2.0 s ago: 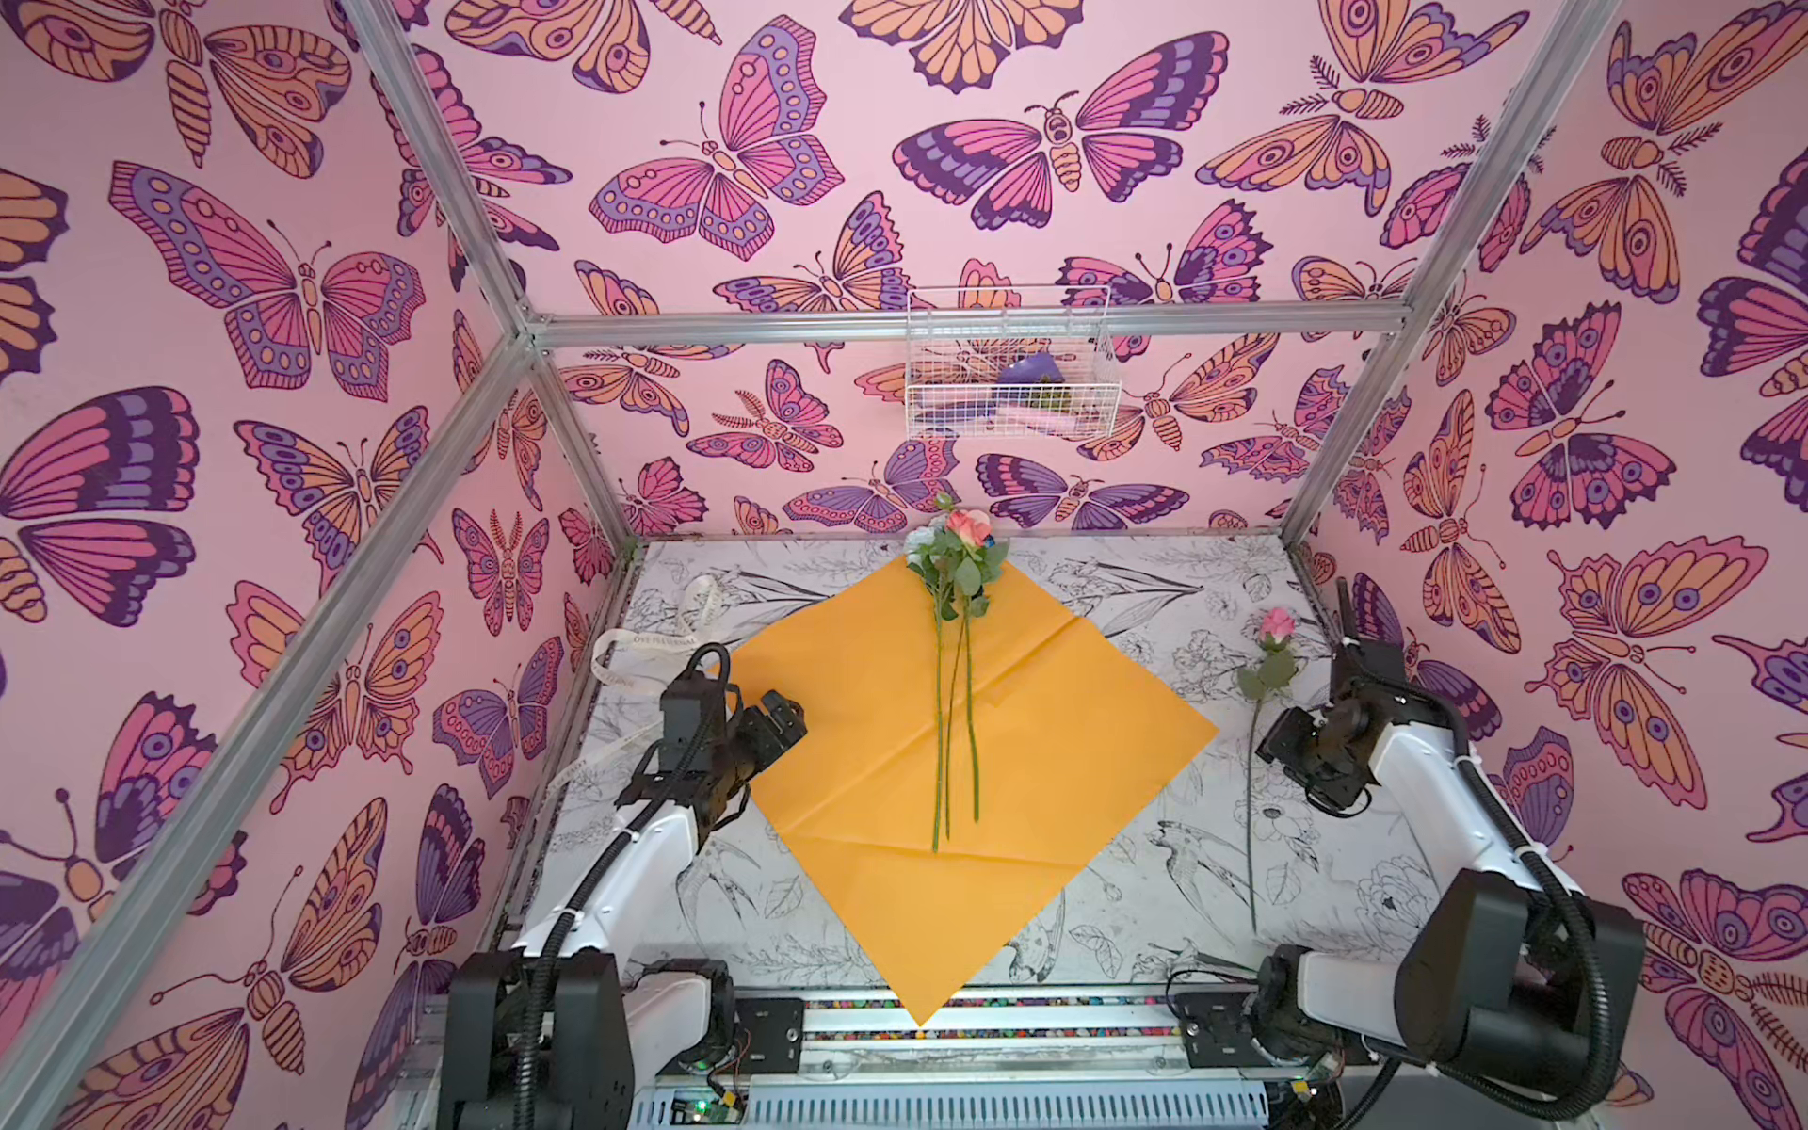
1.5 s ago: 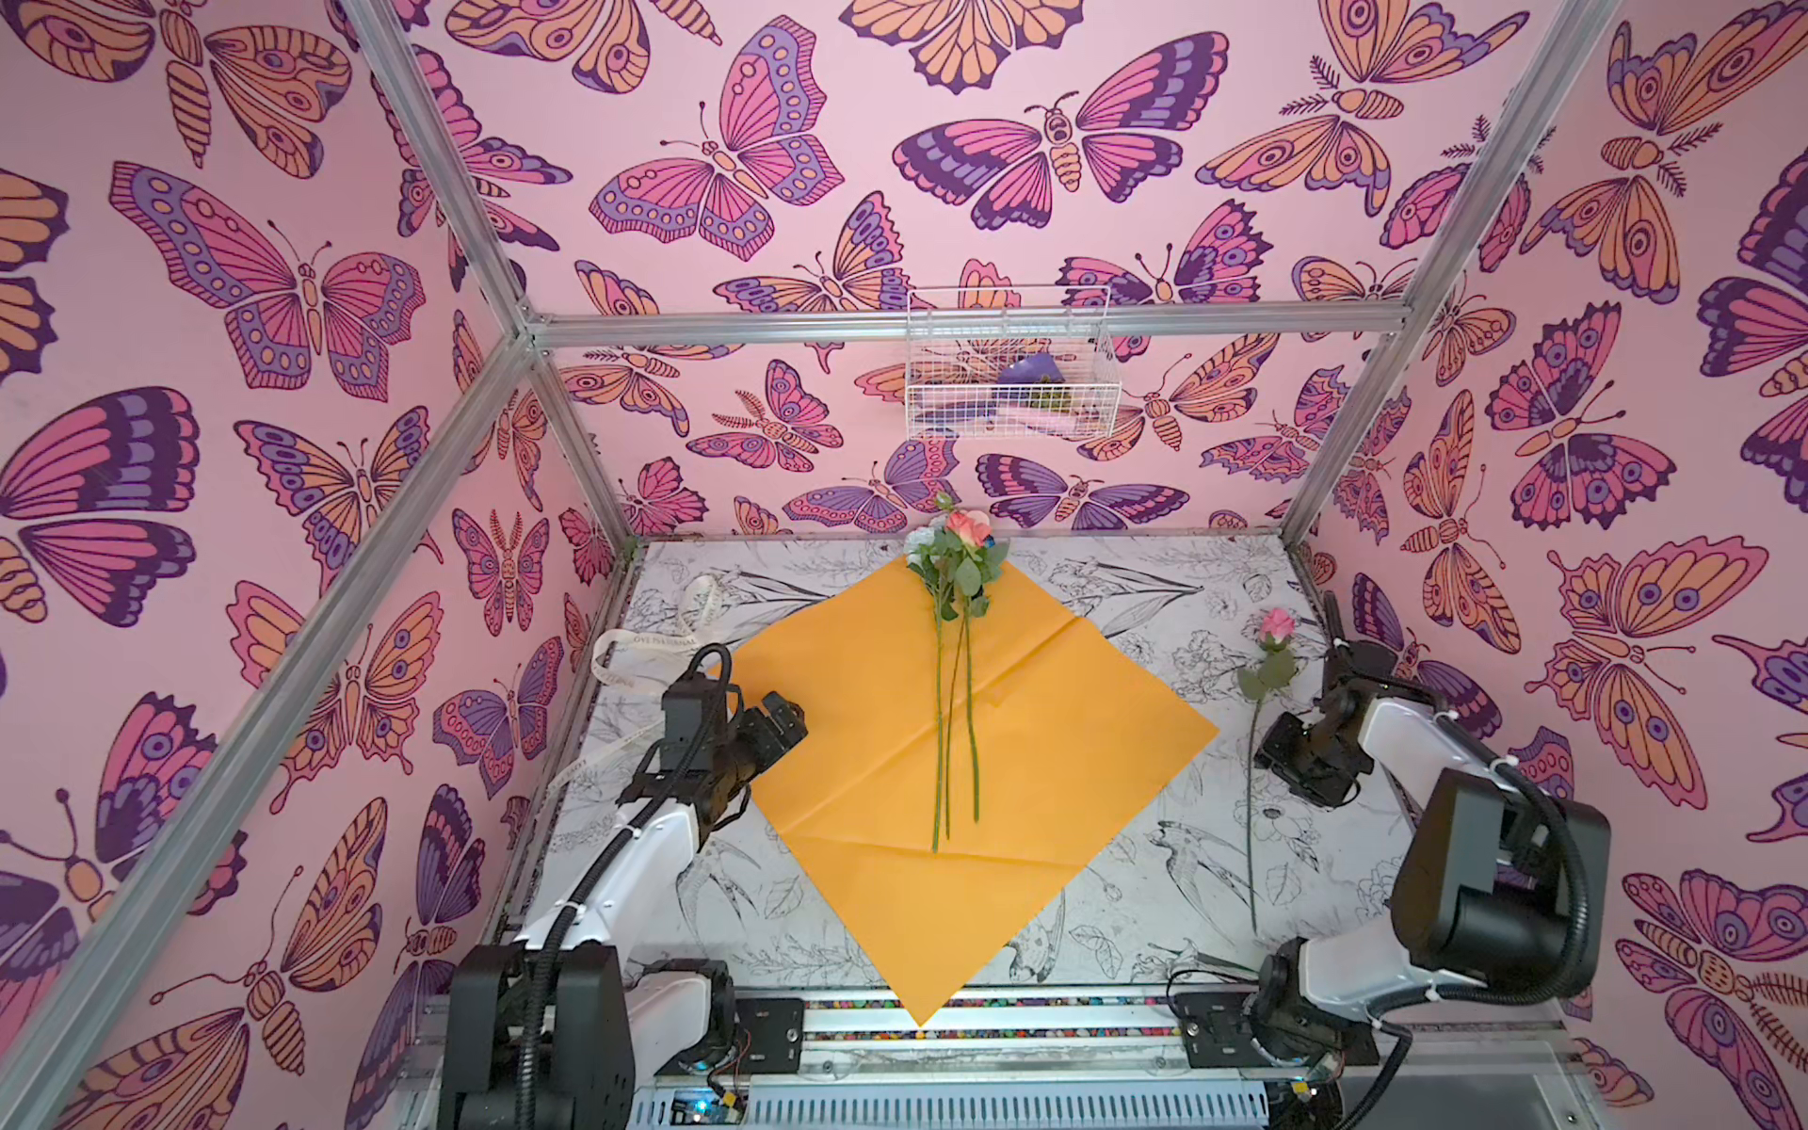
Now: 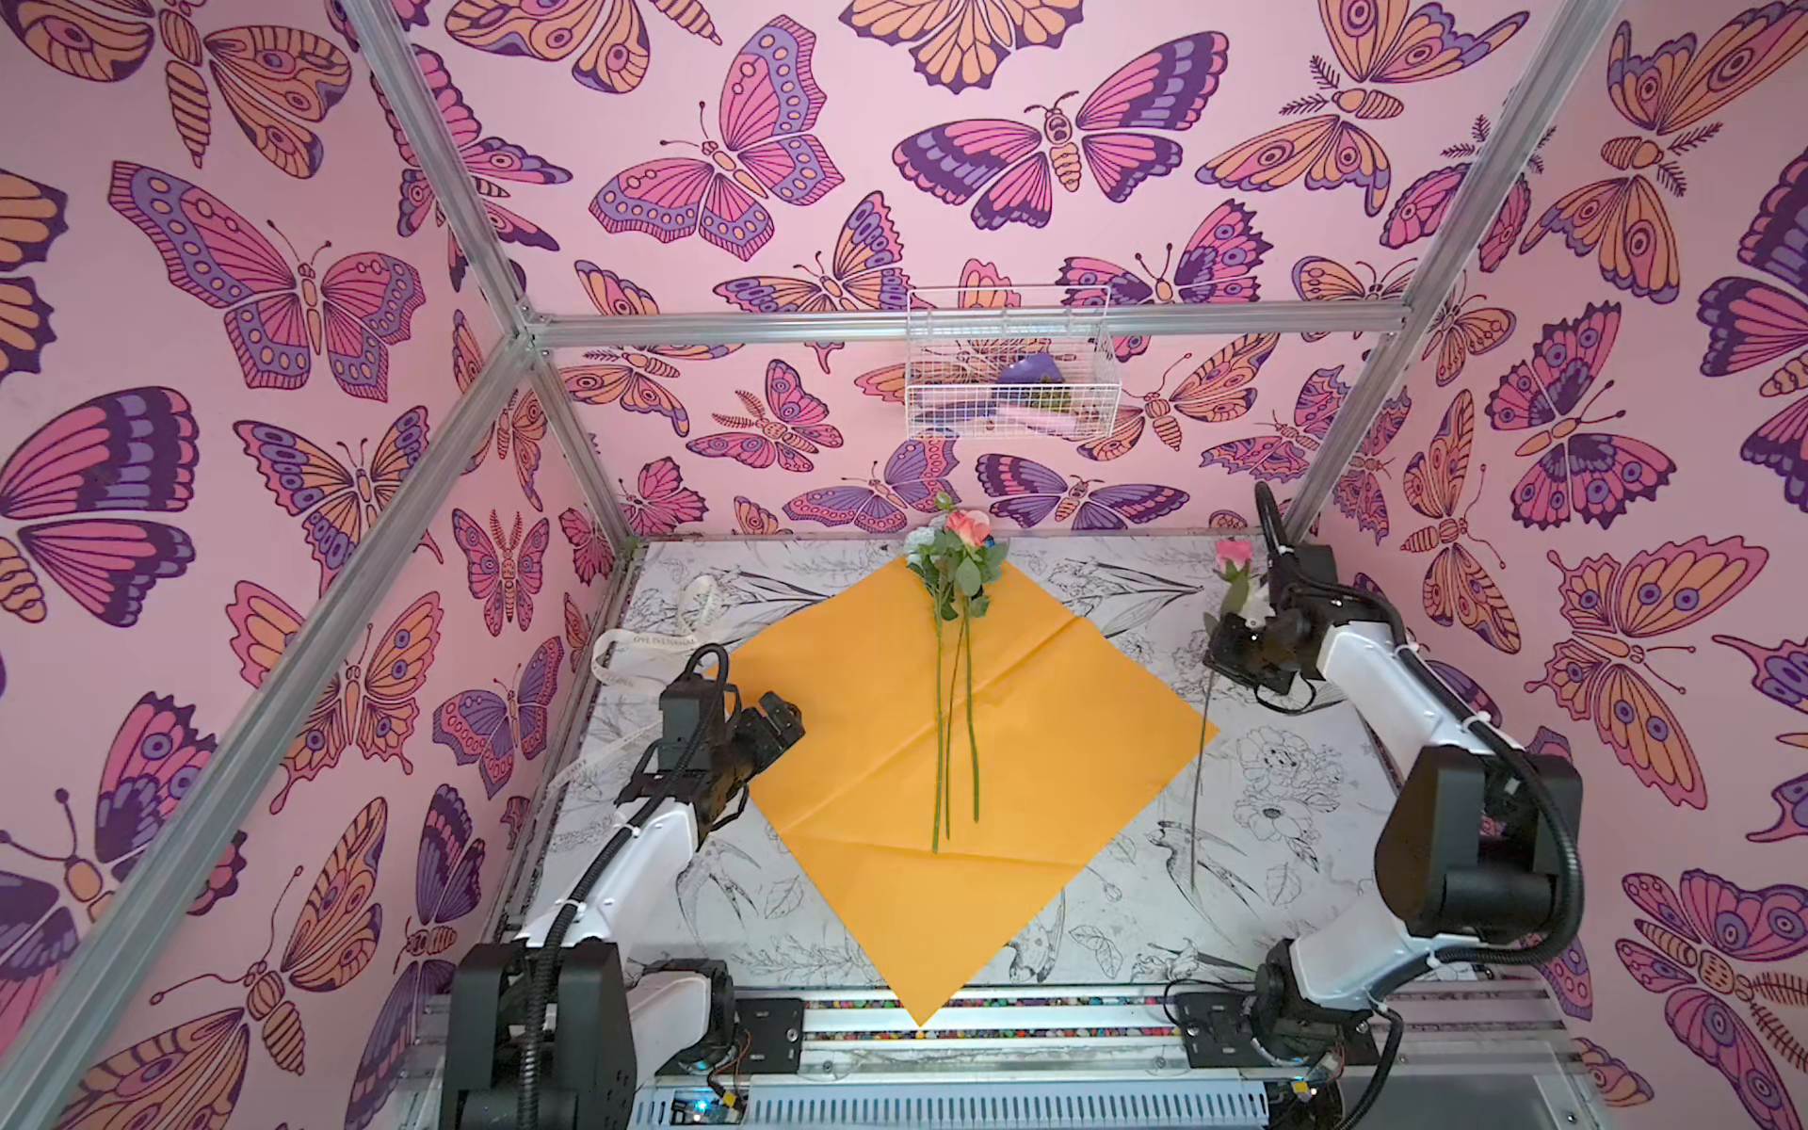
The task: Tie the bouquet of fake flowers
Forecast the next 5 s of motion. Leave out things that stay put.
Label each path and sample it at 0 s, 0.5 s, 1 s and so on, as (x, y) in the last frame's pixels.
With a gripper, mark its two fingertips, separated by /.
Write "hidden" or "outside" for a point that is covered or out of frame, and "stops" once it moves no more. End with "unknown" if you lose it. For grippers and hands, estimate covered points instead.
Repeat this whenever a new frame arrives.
pink fake rose: (1215, 678) (1028, 664) (963, 644) stops
robot's left gripper: (747, 755)/(796, 712) (748, 759)/(796, 715) (751, 759)/(799, 716) (755, 760)/(802, 717) (761, 781)/(806, 734) (773, 820)/(816, 770) (782, 887)/(835, 834) (812, 899)/(862, 849) (836, 860)/(878, 816) (814, 879)/(863, 831) (813, 893)/(862, 845)
robot's right gripper: (1210, 665)/(1211, 665) (1023, 648)/(1023, 648) (959, 629)/(959, 630) (952, 628)/(952, 628) (943, 631)/(962, 636) (952, 646)/(973, 652) (974, 685)/(1003, 686) (1004, 726)/(1069, 721) (1005, 745)/(1070, 738) (999, 765)/(1063, 754) (1005, 769)/(1069, 759)

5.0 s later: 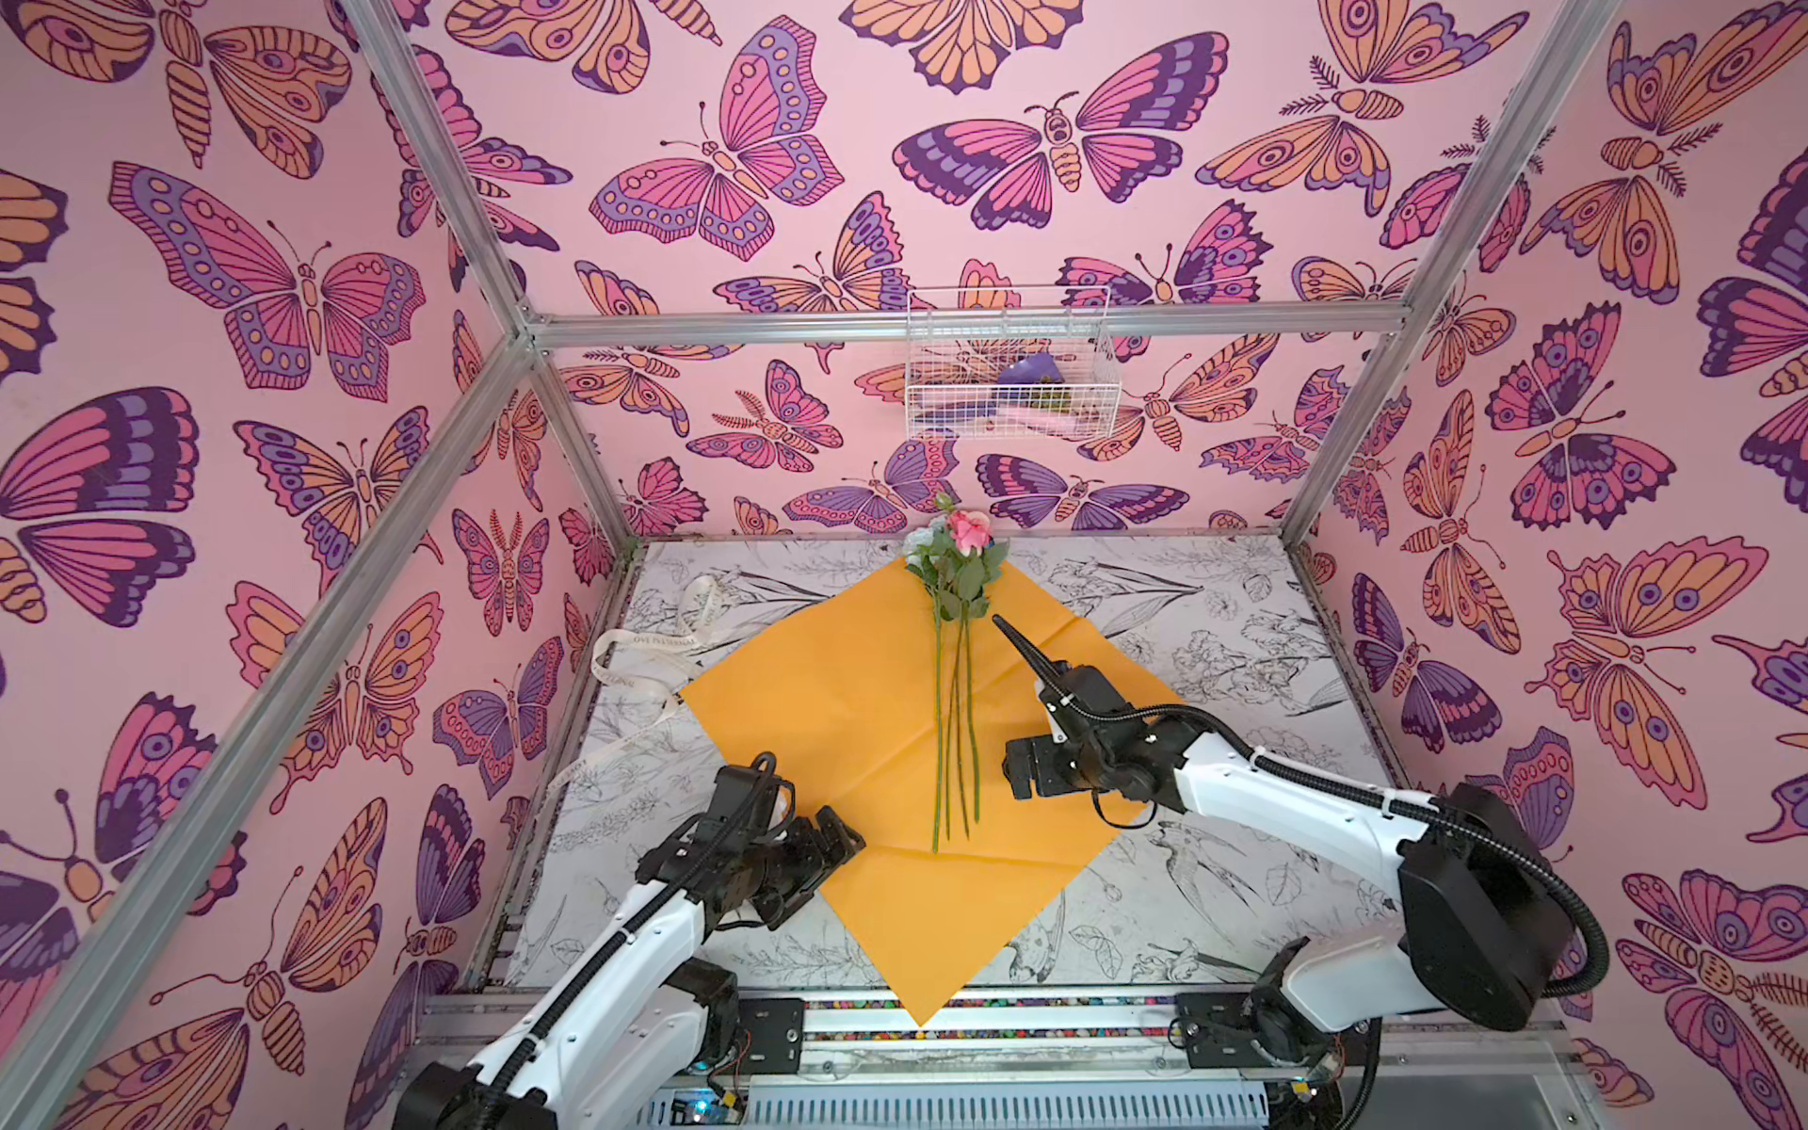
orange wrapping paper: (941, 763) (941, 763) (945, 736) (946, 719) stops
robot's left gripper: (811, 892)/(861, 844) (835, 885)/(879, 844) (858, 846)/(896, 812) (872, 817)/(906, 781) (872, 821)/(906, 781) (868, 818)/(901, 775) (853, 803)/(886, 760) (845, 808)/(871, 773) (845, 821)/(859, 799) (837, 825)/(849, 805) (832, 826)/(844, 806)
robot's right gripper: (1005, 770)/(1069, 759) (1008, 767)/(1072, 757) (994, 776)/(1048, 765) (971, 801)/(1015, 775) (964, 829)/(1003, 788) (957, 861)/(998, 815) (963, 819)/(1005, 780) (966, 798)/(1011, 759) (966, 782)/(1013, 750) (991, 834)/(1000, 829) (1011, 856)/(1020, 852)

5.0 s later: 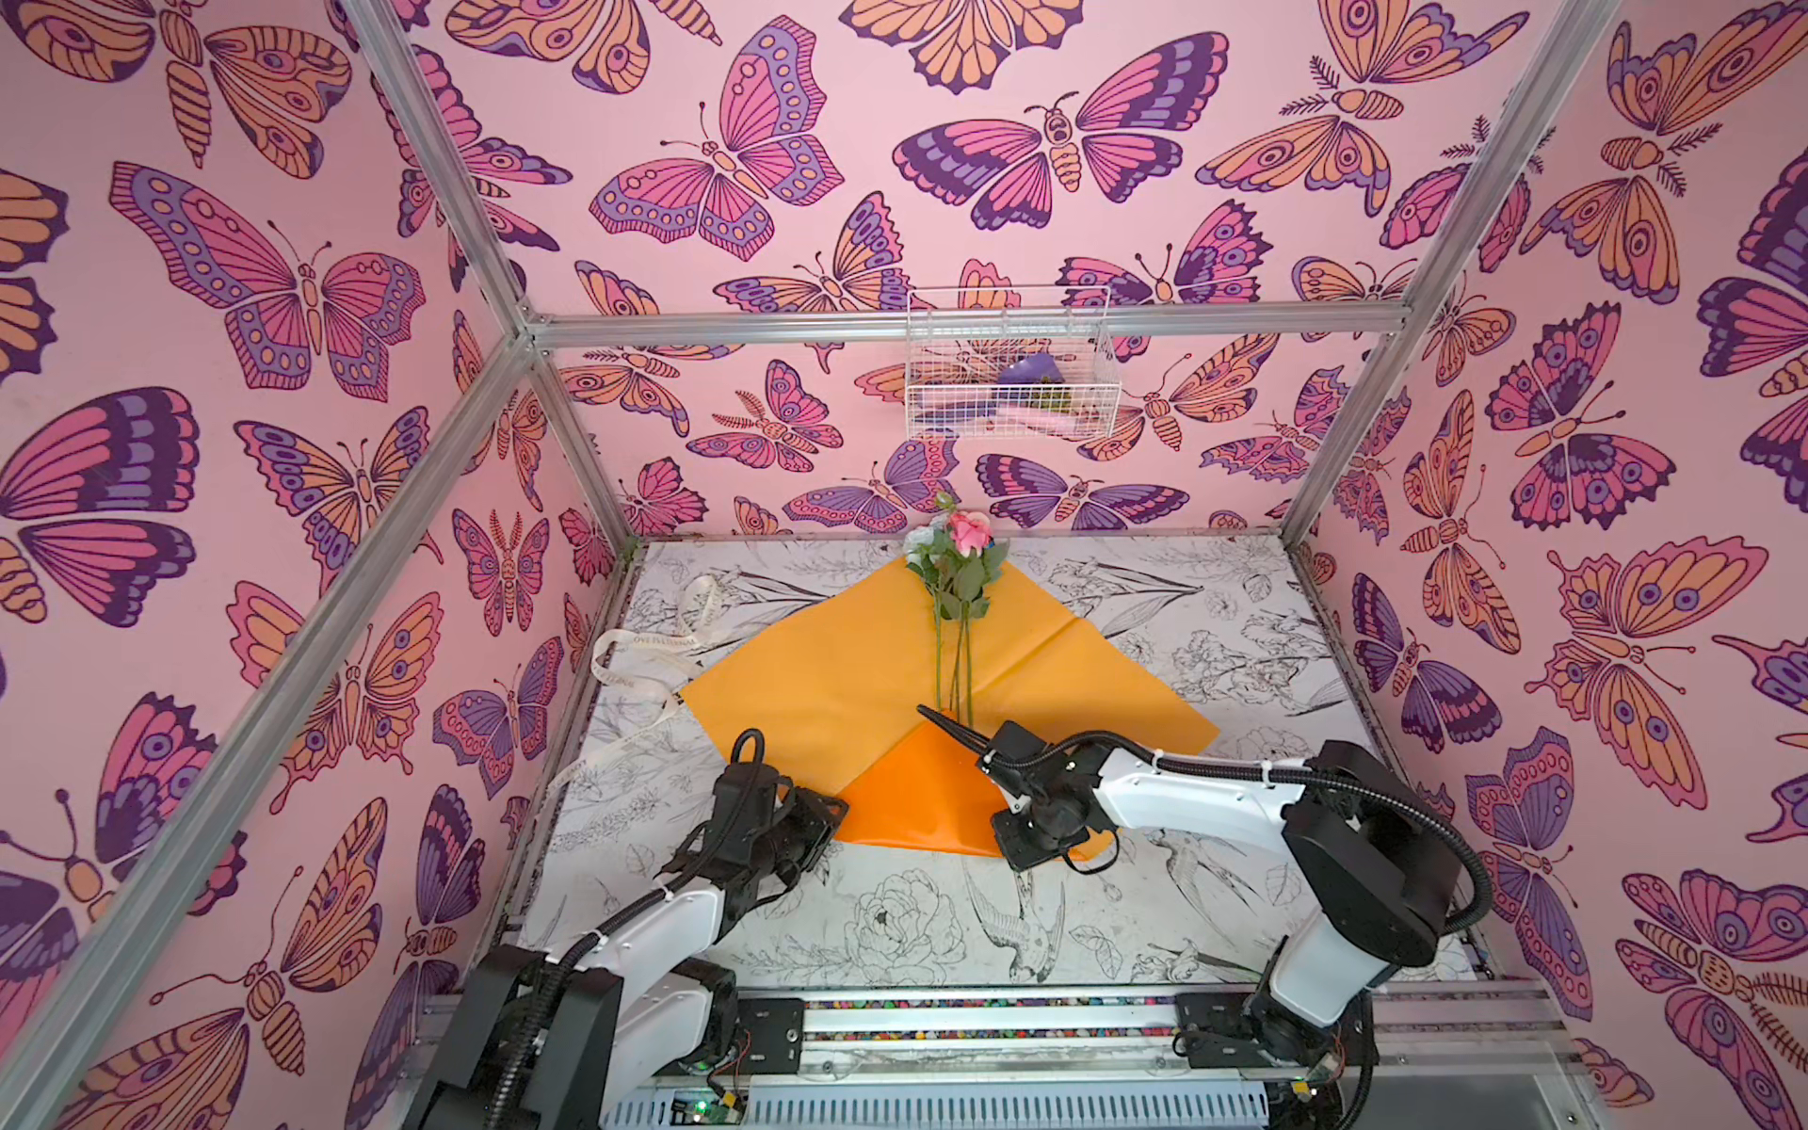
robot's left gripper: (832, 826)/(844, 806) (826, 829)/(840, 806) (785, 816)/(815, 771) (733, 835)/(776, 774) (741, 818)/(776, 761) (759, 780)/(781, 737) (756, 756)/(775, 721) (755, 729)/(768, 704) (751, 727)/(760, 713) (753, 725)/(758, 715) (767, 716)/(769, 711)
robot's right gripper: (1012, 854)/(1021, 851) (1033, 849)/(1043, 846) (973, 792)/(986, 787) (904, 793)/(916, 786) (892, 788)/(904, 781) (896, 785)/(908, 779) (892, 786)/(904, 781) (876, 788)/(886, 784) (865, 818)/(873, 815) (866, 808)/(872, 805) (864, 825)/(875, 815)

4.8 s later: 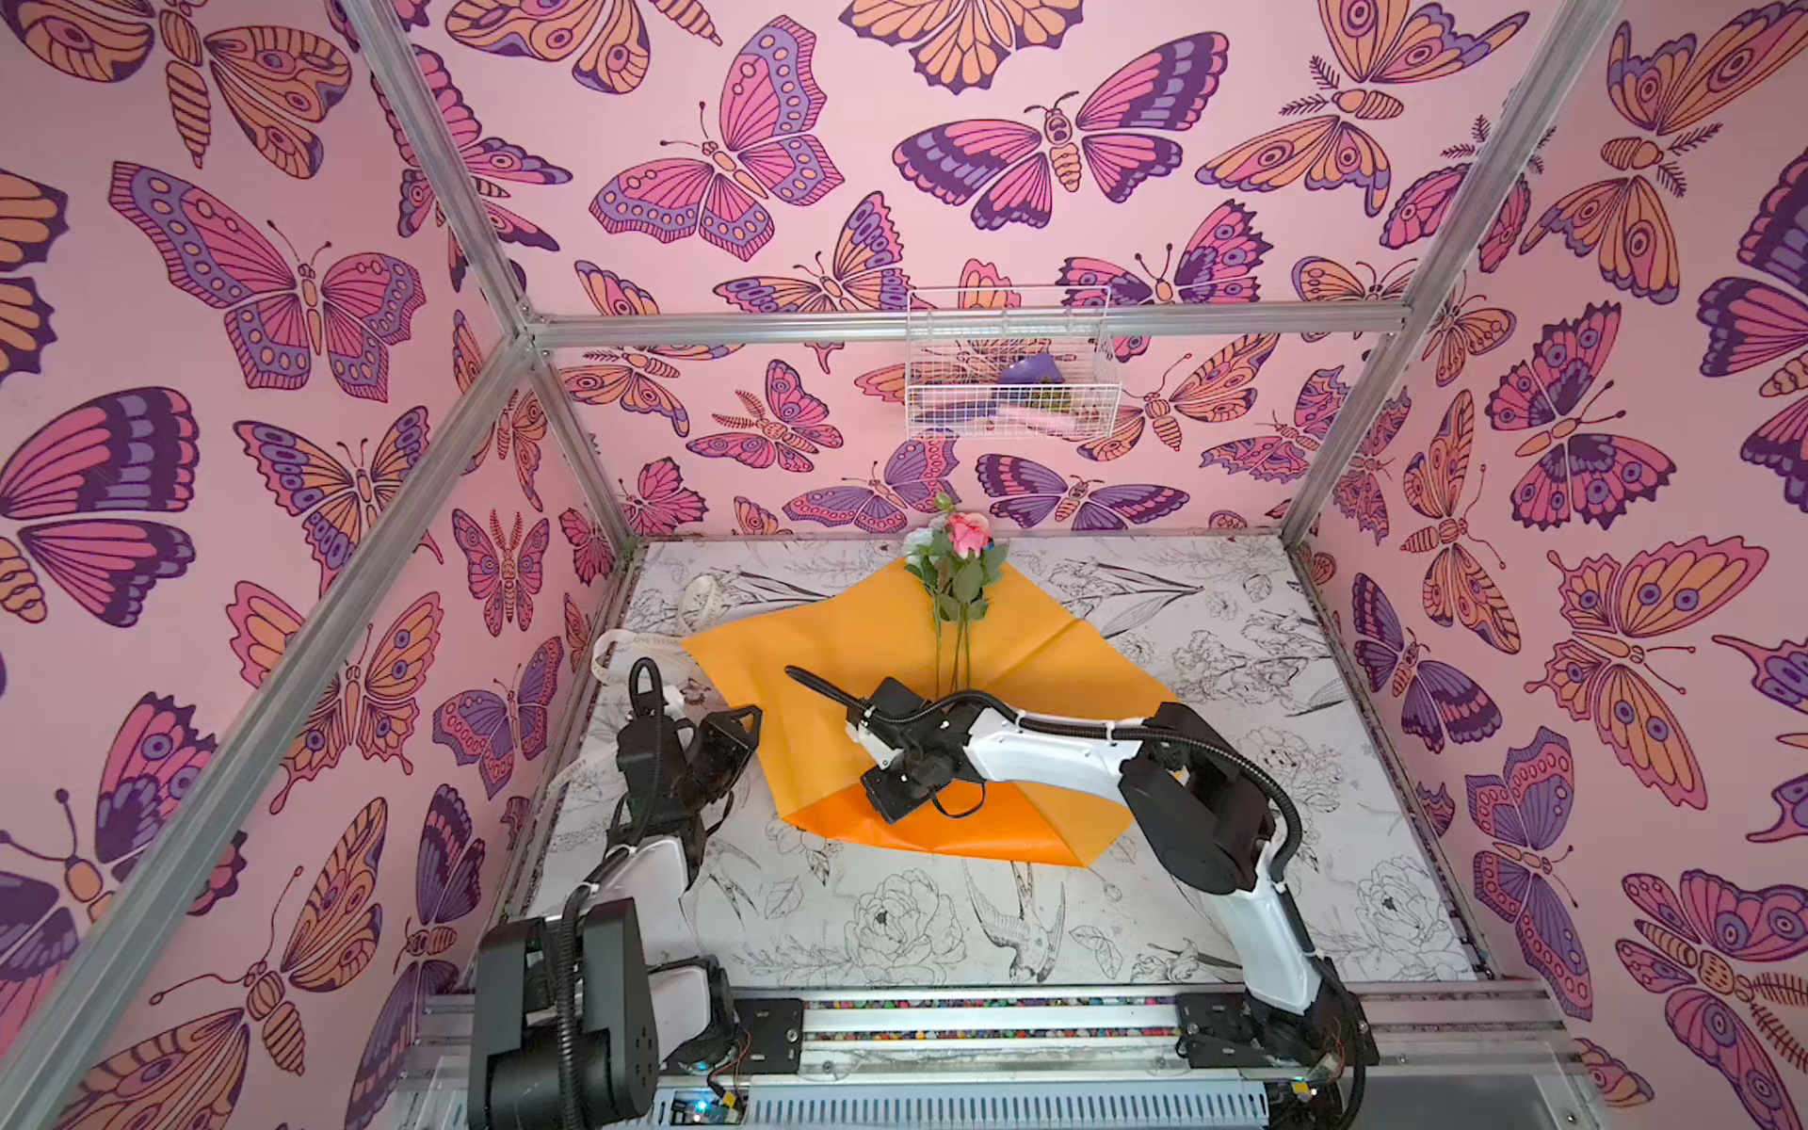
orange wrapping paper: (949, 712) (957, 709) (970, 709) (987, 712) stops
robot's left gripper: (754, 719)/(759, 710) (774, 701)/(775, 699) (793, 688)/(793, 687) (854, 668)/(855, 667) (931, 675)/(935, 672) (928, 716)/(944, 700) (902, 712)/(926, 696) (839, 780)/(858, 770) (857, 802)/(869, 795) (874, 802)/(885, 796) (878, 802)/(894, 793)
robot's right gripper: (874, 806)/(880, 802) (871, 818)/(885, 804) (883, 805)/(896, 792) (937, 768)/(953, 760) (968, 752)/(991, 745) (968, 742)/(998, 734) (951, 731)/(988, 724) (933, 721)/(978, 723) (917, 729)/(948, 734) (922, 720)/(926, 720) (946, 727)/(949, 727)

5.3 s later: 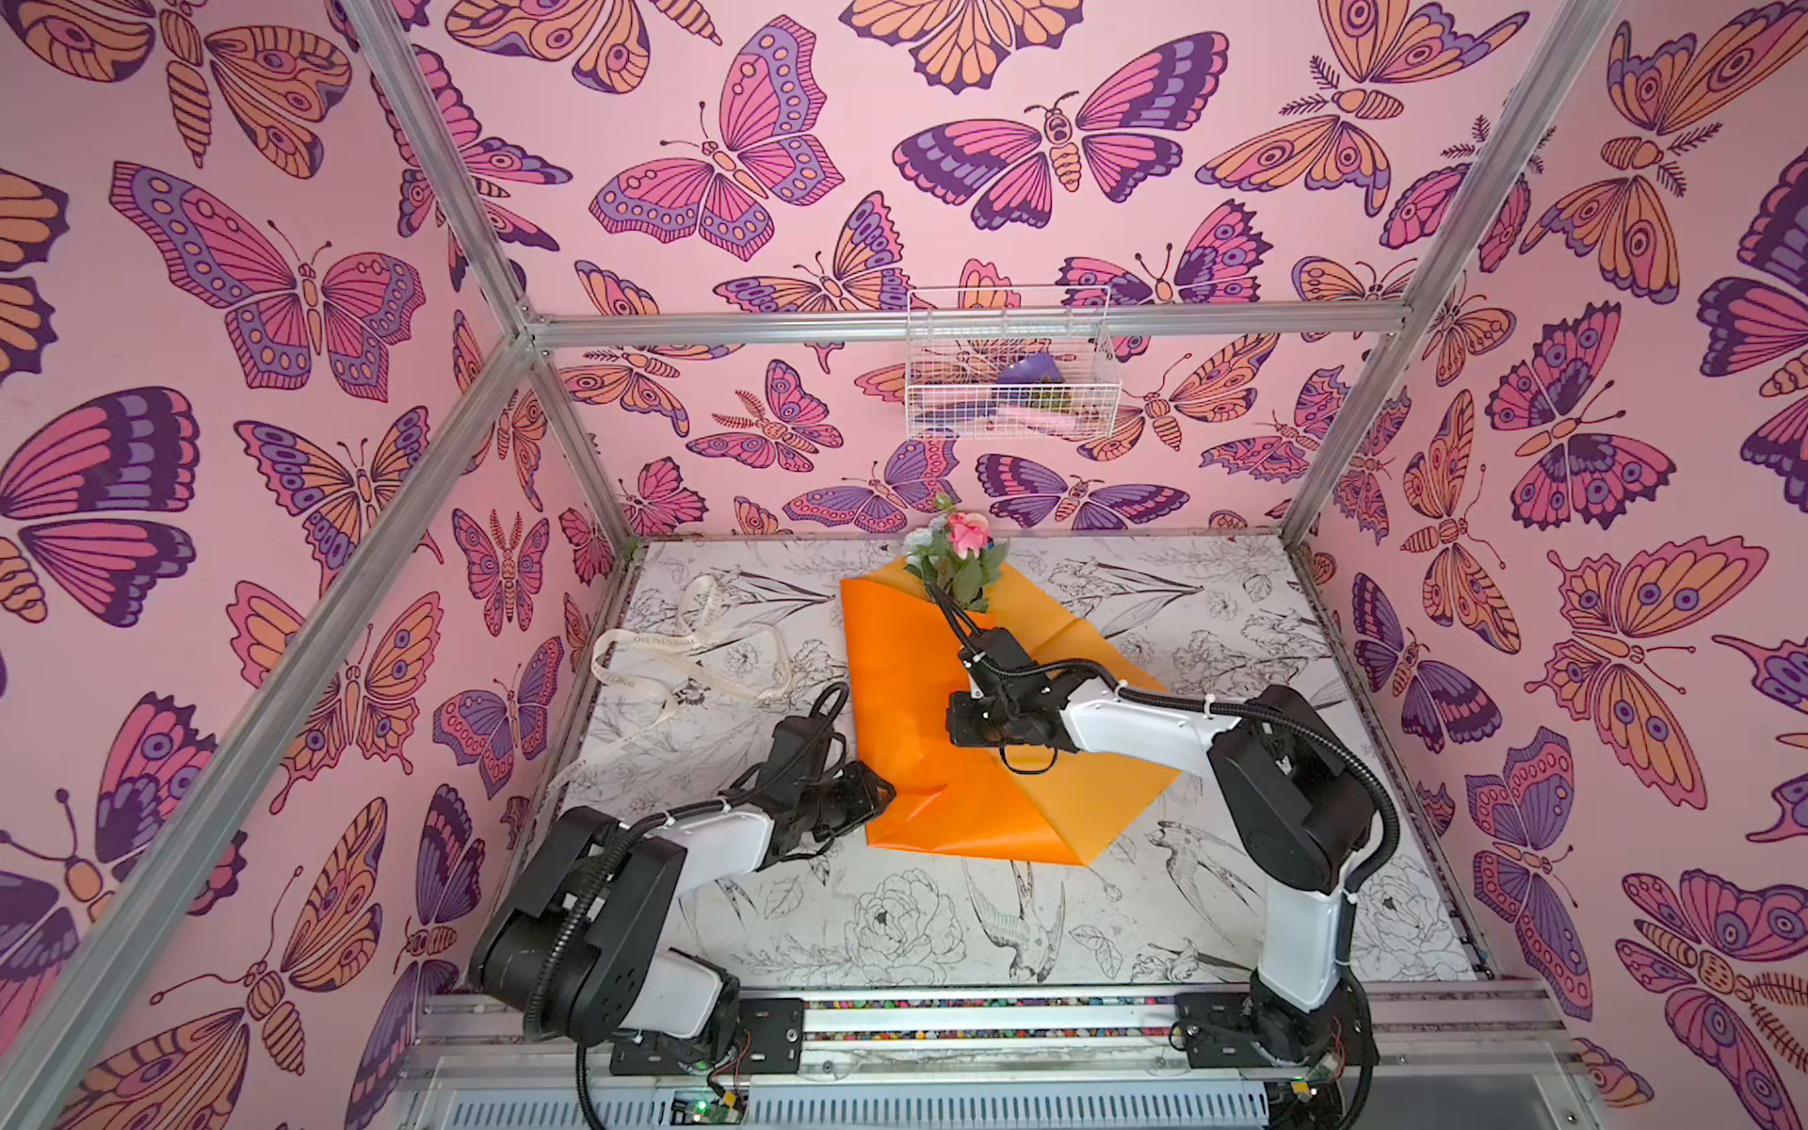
robot's left gripper: (879, 801)/(894, 792) (880, 800)/(895, 791) (882, 793)/(896, 783) (869, 726)/(881, 715) (845, 652)/(856, 639) (848, 592)/(858, 579) (829, 614)/(848, 595) (837, 744)/(866, 723) (882, 784)/(908, 772) (872, 784)/(907, 769) (911, 788)/(939, 779)
robot's right gripper: (947, 725)/(960, 726) (943, 730)/(960, 728) (918, 788)/(927, 785) (917, 791)/(926, 789) (914, 789)/(923, 787) (909, 788)/(919, 786) (911, 771)/(933, 766) (971, 780)/(998, 776) (1032, 817)/(1067, 820) (1085, 848)/(1142, 876) (1090, 836)/(1139, 879)

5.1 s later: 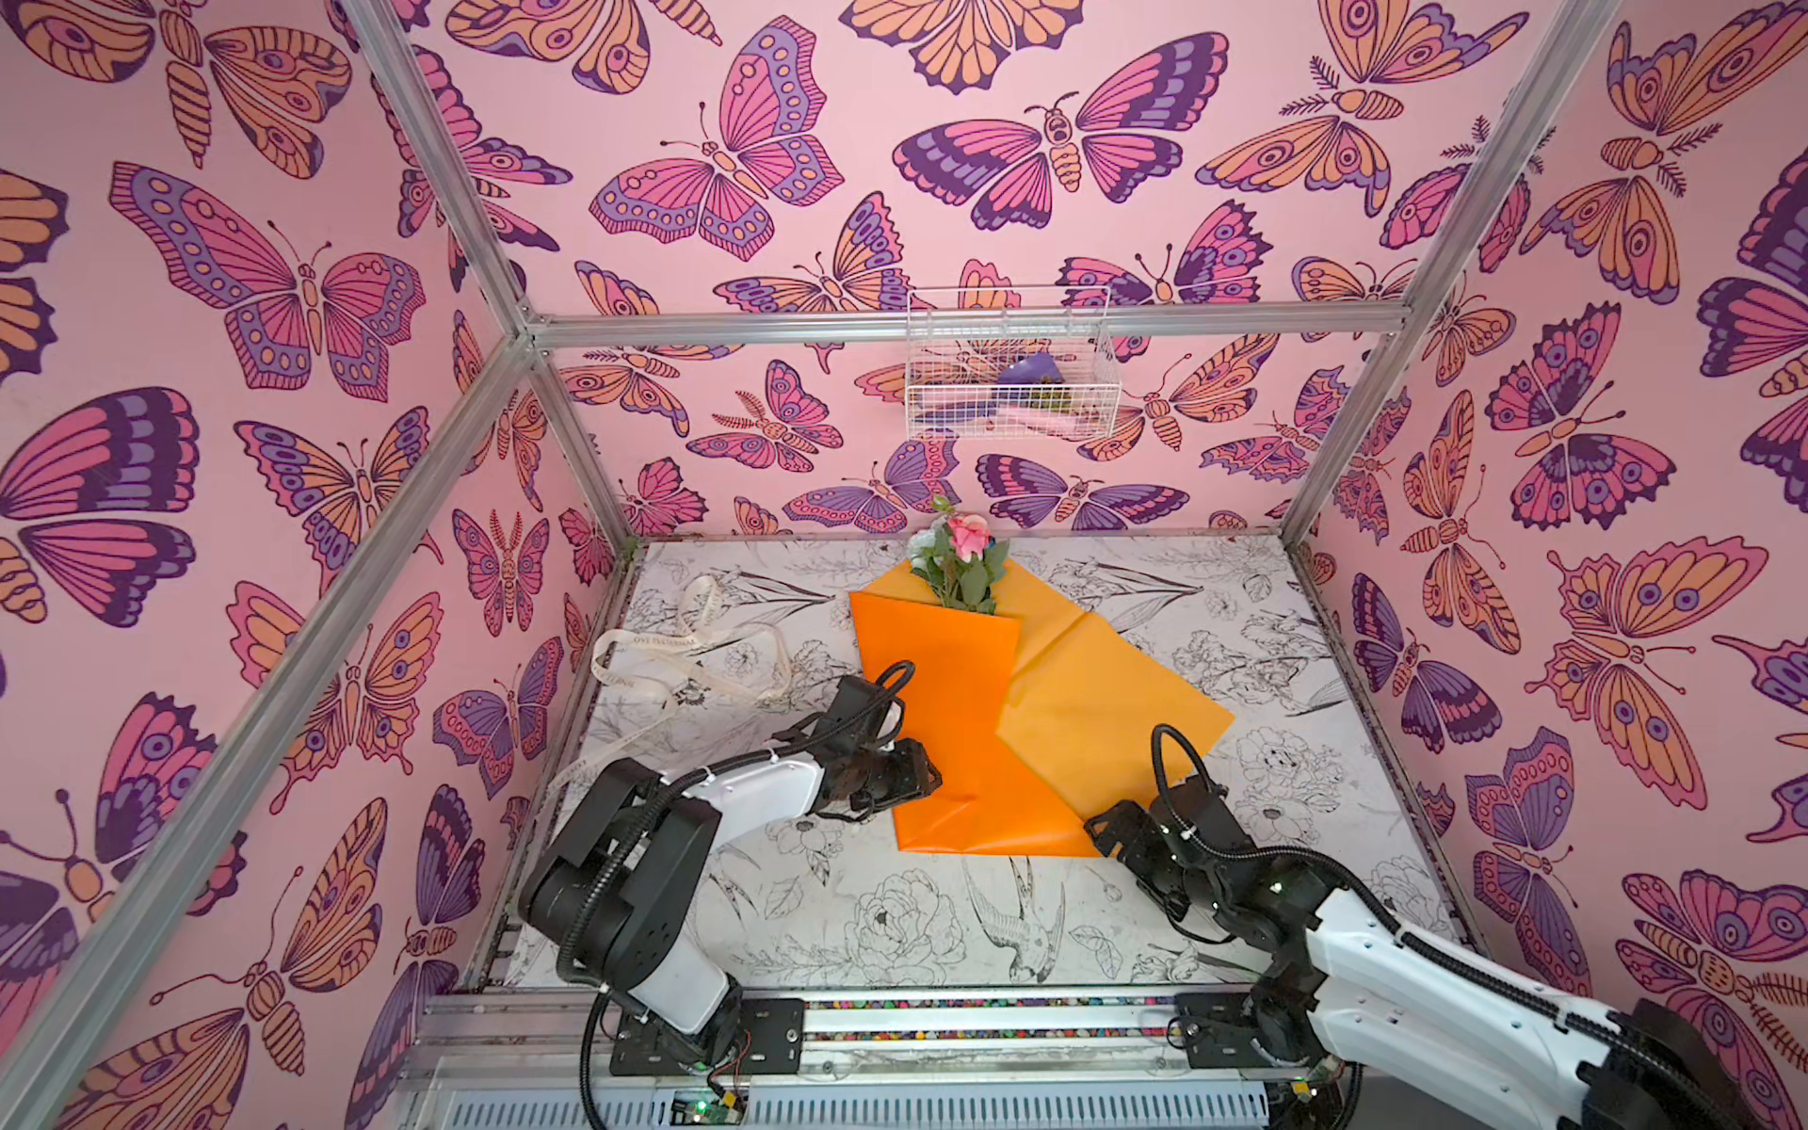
robot's left gripper: (914, 789)/(941, 780) (922, 792)/(946, 782) (923, 791)/(948, 782) (924, 792)/(949, 783) (926, 792)/(951, 783) (987, 776)/(1010, 781) (1042, 822)/(1054, 833) (1043, 838)/(1050, 845) (1049, 841)/(1051, 843) (1042, 820)/(1055, 833) (989, 769)/(1004, 779)
robot's right gripper: (1088, 827)/(1134, 872) (1079, 802)/(1118, 847) (1065, 789)/(1107, 821) (1065, 740)/(1102, 765) (1087, 777)/(1115, 798) (1106, 789)/(1128, 804) (1115, 789)/(1137, 803) (1128, 795)/(1138, 801) (1119, 781)/(1119, 781) (1104, 745)/(1104, 745) (1092, 738)/(1092, 738)

